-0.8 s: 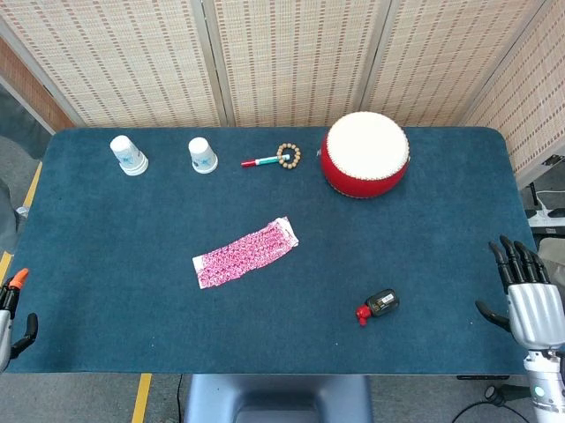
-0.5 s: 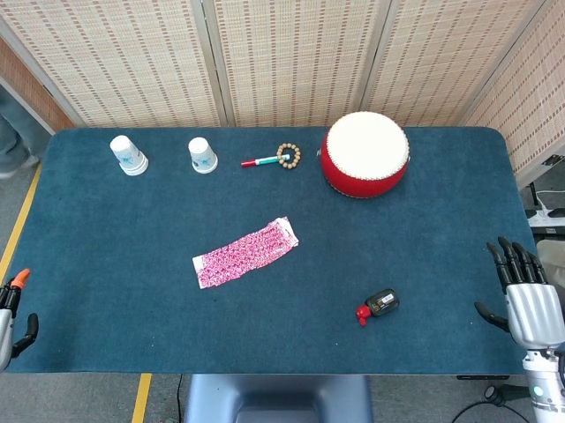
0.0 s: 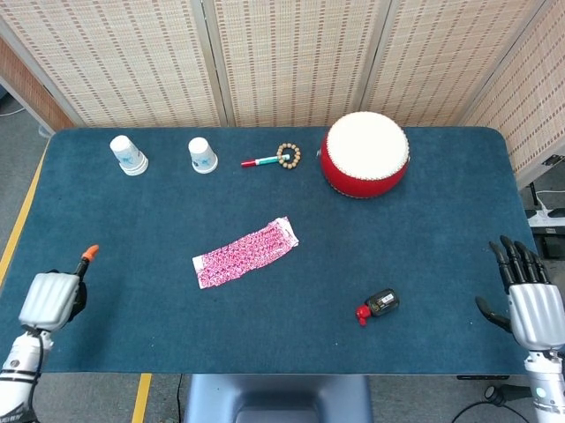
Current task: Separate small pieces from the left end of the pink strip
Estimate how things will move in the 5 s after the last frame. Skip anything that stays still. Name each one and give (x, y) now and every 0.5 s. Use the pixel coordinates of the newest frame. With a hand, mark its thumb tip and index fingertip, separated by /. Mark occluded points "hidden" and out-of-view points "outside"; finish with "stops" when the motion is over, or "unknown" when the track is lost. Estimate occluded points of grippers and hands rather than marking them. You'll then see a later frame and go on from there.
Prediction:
pink patterned card: (207, 271) (207, 271) (207, 271) (207, 271) (207, 270) (202, 269) (184, 269) (160, 274) (155, 275) stops
left robot hand: (83, 286)/(95, 247) (124, 282)/(140, 248) (159, 281)/(177, 252) (173, 288)/(190, 262) (185, 292)/(203, 267) (182, 294)/(200, 269) (167, 294)/(183, 269) (137, 300)/(152, 274) (156, 289)/(173, 260) (176, 289)/(194, 262) (185, 292)/(204, 267)
right robot hand: (478, 299)/(492, 243) (477, 297)/(491, 243) (482, 293)/(493, 241) (501, 284)/(502, 238) (508, 282)/(503, 237) stops

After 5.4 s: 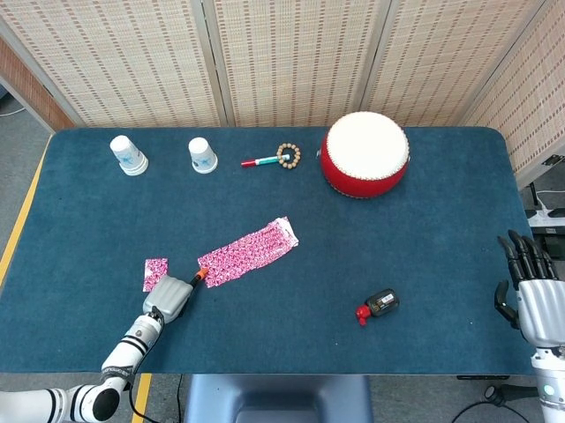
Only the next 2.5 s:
pink patterned card: (213, 269) (202, 284) (202, 284) (201, 283) (191, 296) (178, 315)
left robot hand: (188, 295)/(207, 271) (174, 311)/(192, 286) (170, 314)/(188, 286) (173, 312)/(190, 284) (166, 322)/(183, 295) (154, 338)/(169, 310)

